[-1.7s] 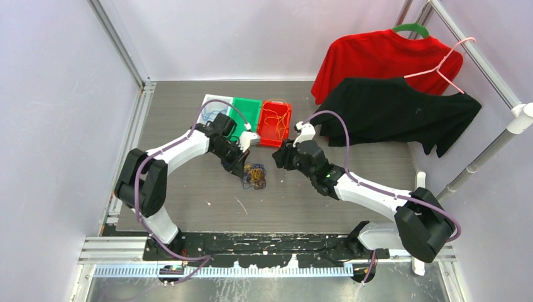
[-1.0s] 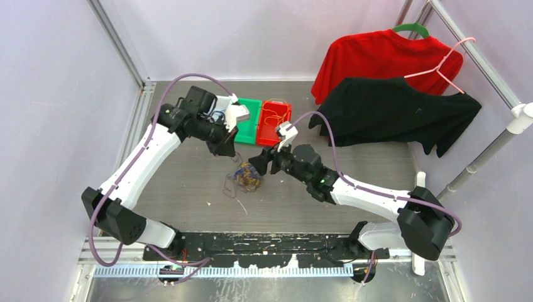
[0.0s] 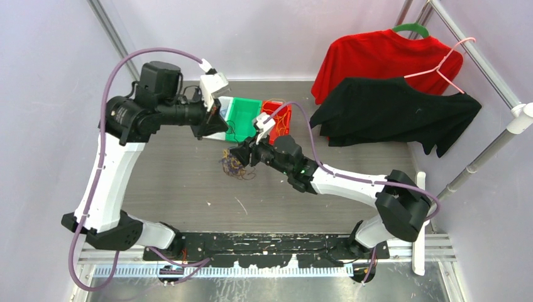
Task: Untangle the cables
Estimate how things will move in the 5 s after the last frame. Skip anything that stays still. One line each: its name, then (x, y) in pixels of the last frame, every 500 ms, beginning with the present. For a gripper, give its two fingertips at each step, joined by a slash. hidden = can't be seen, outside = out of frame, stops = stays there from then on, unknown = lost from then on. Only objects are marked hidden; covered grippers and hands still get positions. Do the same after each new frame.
long brown cable: (234, 159) (231, 136) (228, 112) (214, 87) (202, 91) (193, 98) (190, 100) (201, 98) (206, 96) (211, 93) (210, 122)
blue cable: (233, 164) (243, 168) (253, 172) (253, 166) (247, 164) (224, 172) (205, 169) (231, 173) (244, 163) (260, 162) (264, 159)
dark brown cable: (237, 168) (248, 174) (259, 180) (259, 175) (246, 168) (221, 176) (211, 178) (221, 174) (228, 175) (241, 176) (252, 172)
long yellow cable: (233, 164) (243, 170) (252, 175) (255, 175) (251, 173) (233, 178) (210, 176) (236, 183) (247, 175) (260, 176) (270, 170)
short yellow cable: (235, 166) (244, 171) (253, 176) (256, 176) (252, 174) (235, 179) (212, 178) (237, 184) (248, 176) (261, 177) (271, 171)
short brown cable: (239, 169) (250, 176) (261, 182) (260, 177) (249, 171) (224, 178) (213, 180) (227, 176) (237, 173) (255, 171) (263, 170)
robot's left gripper: (228, 127)/(229, 128) (225, 105)/(226, 105) (207, 56)/(207, 56) outside outside outside (158, 1)/(159, 2) outside outside outside (137, 8)/(139, 9)
robot's right gripper: (231, 149)/(238, 144) (238, 160)/(246, 154) (250, 173)/(259, 166) (251, 173)/(261, 166) (258, 177)/(269, 170) (243, 162)/(258, 149) (207, 156)/(220, 139) (206, 141)/(214, 134) (241, 166)/(247, 161) (256, 177)/(266, 170) (262, 169)/(268, 166)

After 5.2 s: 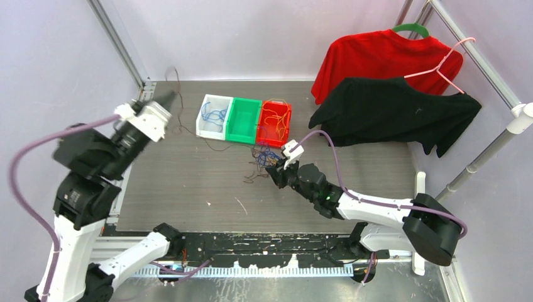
long brown cable: (210, 136) (217, 157) (225, 179) (229, 192) (228, 192) (226, 185) (222, 179) (210, 178) (195, 179) (198, 186) (198, 191)
blue cable: (266, 157) (261, 157) (255, 157) (253, 158) (253, 159) (249, 157) (243, 149) (226, 152) (203, 163) (215, 182) (222, 199)
long yellow cable: (275, 168) (271, 169) (267, 170) (264, 170) (266, 169) (272, 164) (280, 160) (289, 157) (298, 153) (284, 143) (267, 132)
short yellow cable: (276, 169) (272, 169) (267, 170) (265, 171) (266, 170) (273, 165) (282, 160) (291, 156) (301, 151) (284, 144) (264, 136)
short brown cable: (266, 169) (263, 171) (260, 173) (258, 175) (259, 177) (262, 178) (267, 174) (279, 166) (293, 155) (281, 141) (268, 125)
robot's left gripper: (178, 89)/(179, 90) (197, 165)/(208, 189) (229, 160)/(234, 171) (237, 164)/(237, 164) (228, 167)/(228, 168) (222, 158)/(222, 159) (208, 138)/(208, 139) (174, 141)/(174, 142) (174, 151)/(174, 151) (187, 153)/(197, 177) (233, 149)/(240, 172)
robot's right gripper: (267, 167)/(268, 166) (260, 166)/(261, 165) (258, 171)/(259, 169) (257, 170)/(258, 169) (261, 170)/(265, 167) (265, 167)/(270, 163) (278, 164)/(281, 162) (297, 155)/(299, 154) (299, 153)/(301, 153) (281, 150)/(283, 150) (254, 132)/(255, 132)

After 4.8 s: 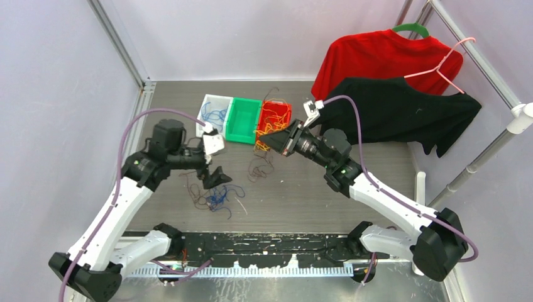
dark brown cable: (260, 165) (252, 171) (242, 166) (237, 155) (227, 120) (200, 88) (215, 98) (234, 110) (247, 123) stops
long yellow cable: (269, 133) (263, 132) (263, 136) (287, 137) (303, 141) (311, 153) (307, 152) (302, 150) (298, 148) (281, 142) (259, 150)
short yellow cable: (266, 136) (259, 137) (262, 140) (291, 138) (313, 145) (316, 153) (311, 152) (306, 150) (303, 148) (283, 142) (258, 154)
short brown cable: (268, 125) (267, 125) (267, 130) (287, 135) (314, 133) (320, 140) (315, 137) (310, 133) (306, 130) (289, 133) (266, 145)
robot's left gripper: (226, 152)/(232, 178) (241, 140)/(247, 154) (241, 153)/(241, 154) (222, 147)/(222, 148) (208, 112)/(209, 112) (191, 83)/(192, 83) (215, 87)/(216, 87) (241, 96)/(241, 97) (235, 99)/(243, 113) (231, 108)/(240, 129) (242, 149)/(245, 165)
robot's right gripper: (259, 137)/(260, 137) (249, 134)/(250, 134) (253, 139)/(253, 139) (287, 140)/(288, 139) (310, 147)/(312, 147) (315, 156)/(317, 156) (298, 154)/(300, 154) (298, 151)/(300, 151) (299, 150)/(301, 150) (283, 145)/(284, 145) (249, 150)/(250, 150)

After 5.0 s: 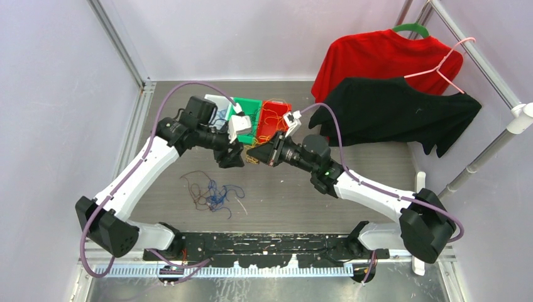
long yellow cable: (257, 151) (253, 153) (214, 150) (229, 156) (237, 160) (240, 167) (248, 147) (244, 106) (232, 83) (214, 54) (207, 89)
short yellow cable: (256, 155) (254, 156) (214, 153) (229, 158) (238, 162) (242, 174) (261, 180) (265, 178) (271, 182) (282, 180) (282, 178)
short brown cable: (264, 146) (261, 149) (201, 157) (248, 165) (248, 174) (241, 180) (259, 181) (254, 185) (256, 183) stops
robot's left gripper: (241, 150)/(244, 164) (230, 153)/(230, 153) (221, 132)/(221, 132) (224, 130)/(225, 131) (227, 127)/(227, 128) (228, 105)/(228, 106) (222, 72)/(223, 73) (204, 17)/(205, 18) outside outside (201, 21)/(202, 22)
robot's right gripper: (248, 151)/(249, 150) (251, 152)/(253, 152) (272, 161)/(278, 160) (245, 140)/(255, 132) (219, 143)/(222, 137) (227, 154)/(229, 152) (246, 168)/(249, 167) (261, 180)/(265, 177) (262, 176)/(270, 170) (272, 180)/(272, 180) (262, 172)/(274, 162)

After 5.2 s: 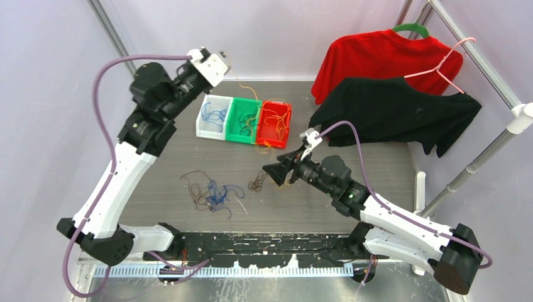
long yellow cable: (257, 119) (264, 115) (270, 111) (273, 119) (274, 125) (276, 129) (275, 130) (272, 127) (271, 123) stops
robot's left gripper: (223, 52)/(224, 53) (255, 75)/(255, 75) (261, 54)/(261, 55) (265, 51)/(265, 52) (275, 87)/(275, 88) (273, 103)/(273, 104) (270, 114)/(270, 115) (267, 111)/(268, 115) (268, 92)/(275, 107) (241, 119)/(250, 136) (228, 132)/(237, 149)
robot's right gripper: (264, 166)/(277, 157) (287, 150)/(304, 150) (290, 152)/(307, 152) (292, 153)/(310, 154) (298, 152)/(315, 153) (304, 151)/(322, 154) (310, 151)/(327, 155) (307, 154)/(324, 157) (307, 153)/(324, 156) (284, 164)/(298, 164) (265, 172)/(277, 165)

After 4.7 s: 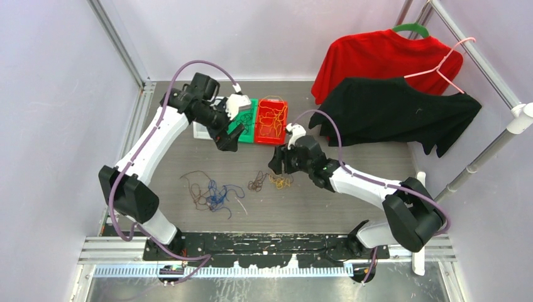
short yellow cable: (281, 178) (281, 178) (281, 178) (276, 168) (270, 157) (269, 146) (269, 134) (270, 127) stops
robot's left gripper: (228, 131)/(237, 149) (226, 130)/(236, 148) (222, 127)/(232, 146) (223, 128)/(233, 146) (226, 128)/(235, 146) (221, 134)/(232, 152) (201, 127)/(219, 143) (193, 122)/(212, 139) (193, 130)/(211, 148) (194, 132)/(211, 150) (201, 146)/(216, 163)
robot's right gripper: (269, 165)/(282, 161) (268, 180)/(274, 175) (270, 173)/(279, 166) (275, 174)/(280, 170) (276, 151)/(276, 151) (273, 119)/(273, 119) (268, 113)/(277, 110) (262, 138)/(273, 131) (264, 185)/(274, 174) (265, 176)/(268, 171) (261, 170)/(261, 170)

